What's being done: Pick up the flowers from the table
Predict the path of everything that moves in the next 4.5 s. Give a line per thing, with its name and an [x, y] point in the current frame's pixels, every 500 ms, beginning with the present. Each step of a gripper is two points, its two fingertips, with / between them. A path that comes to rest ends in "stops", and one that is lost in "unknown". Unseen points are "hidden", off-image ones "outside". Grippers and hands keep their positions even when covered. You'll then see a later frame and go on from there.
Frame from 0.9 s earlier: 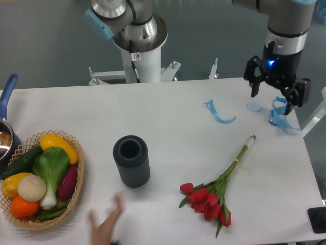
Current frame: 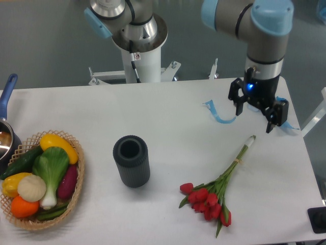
bouquet of red tulips: [218, 190] [218, 190] [218, 190] [218, 190] [218, 190] [219, 191] [221, 193] [225, 193] [221, 193] [209, 188]
gripper: [269, 129]/[241, 114] [251, 149]/[225, 132] [249, 161]/[224, 146] [240, 170]/[217, 154] [240, 177]/[219, 162] [234, 175]/[223, 168] [233, 174]/[229, 171] [240, 170]/[236, 169] [236, 169]/[232, 168] [218, 159]/[214, 158]

